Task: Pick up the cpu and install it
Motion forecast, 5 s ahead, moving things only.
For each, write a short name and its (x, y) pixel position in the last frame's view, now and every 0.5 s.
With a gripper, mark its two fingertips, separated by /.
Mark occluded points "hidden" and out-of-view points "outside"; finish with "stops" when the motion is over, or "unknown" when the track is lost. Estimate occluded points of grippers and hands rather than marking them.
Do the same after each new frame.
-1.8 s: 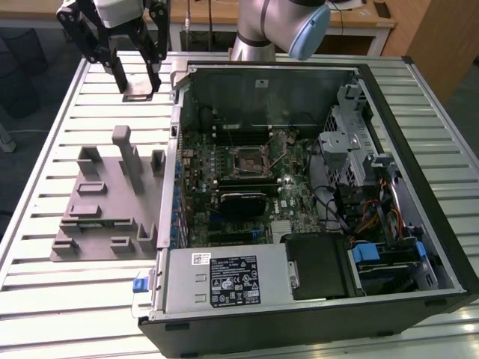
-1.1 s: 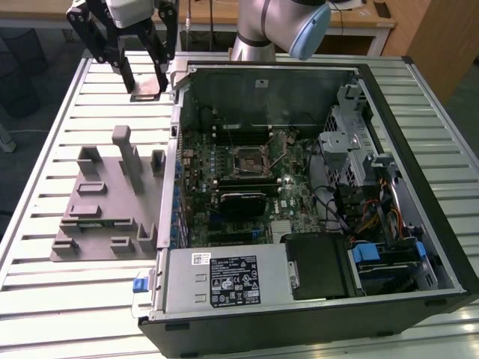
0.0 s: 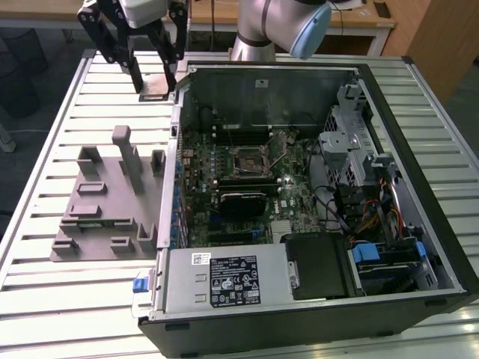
square silver CPU: (154, 86) (160, 86) (166, 86) (172, 85) (180, 85) (188, 85) (193, 85) (200, 85) (206, 85) (212, 85) (219, 85)
gripper: (144, 123)/(112, 125) (150, 123)/(117, 125) (156, 123)/(124, 125) (164, 122)/(131, 124) (173, 122)/(140, 124) (181, 121)/(149, 124) (188, 121)/(156, 123) (195, 121)/(163, 123) (202, 120)/(170, 122) (210, 120)/(178, 122) (218, 119)/(186, 122)

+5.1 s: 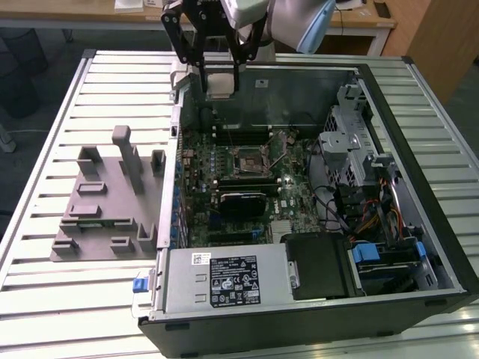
square silver CPU: (220, 85) (228, 85) (234, 85) (239, 85) (245, 85) (249, 87) (249, 94) (249, 99) (248, 105) (248, 110) (248, 115)
gripper: (219, 119)/(187, 122) (227, 119)/(195, 121) (234, 119)/(202, 121) (241, 118)/(209, 120) (248, 118)/(216, 120) (253, 120)/(221, 122) (253, 124)/(222, 127) (253, 130)/(222, 132) (252, 134)/(223, 136) (252, 139)/(223, 141) (252, 143)/(223, 145)

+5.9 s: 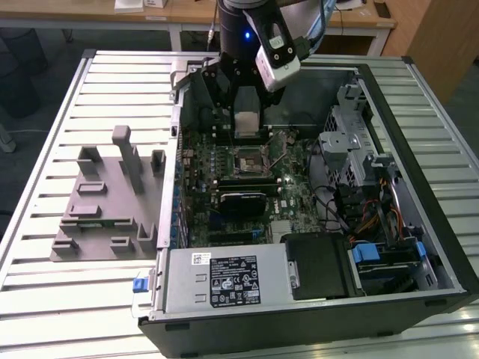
square silver CPU: (247, 123) (246, 126) (246, 129) (245, 131) (244, 133) (243, 135) (242, 136) (242, 138) stops
gripper: (251, 151)/(223, 153) (250, 154)/(222, 156) (250, 156)/(222, 158) (249, 159)/(222, 161) (248, 161)/(221, 163) (248, 164)/(221, 166) (247, 165)/(221, 167) (245, 166)/(219, 167) (243, 166)/(218, 168) stops

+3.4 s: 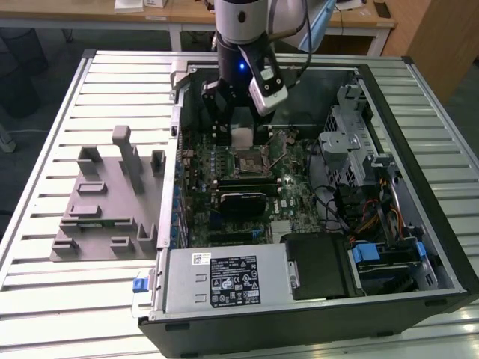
square silver CPU: (242, 138) (241, 138) (240, 139) (240, 139) (239, 140) (243, 141) (248, 142) (253, 144) (256, 146) stops
gripper: (246, 165)/(220, 167) (244, 166)/(218, 167) (242, 167)/(217, 168) (240, 168)/(216, 169) (240, 168)/(216, 168) (243, 168)/(219, 169) (249, 169)/(226, 170) (256, 170)/(233, 171) (260, 171)/(237, 172) stops

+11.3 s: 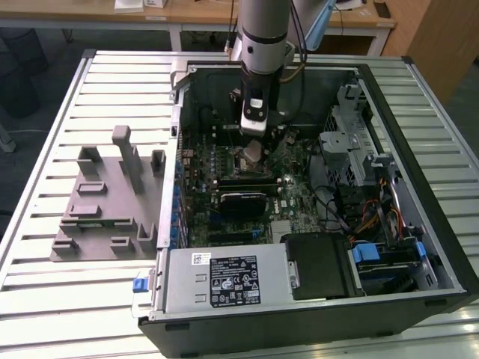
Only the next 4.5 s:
gripper: (258, 182)/(240, 172) (258, 183)/(240, 172) (257, 184)/(241, 172) (257, 184)/(241, 172) (256, 185)/(242, 172) (254, 186)/(242, 172) (253, 187)/(243, 172) (252, 187)/(244, 172) stops

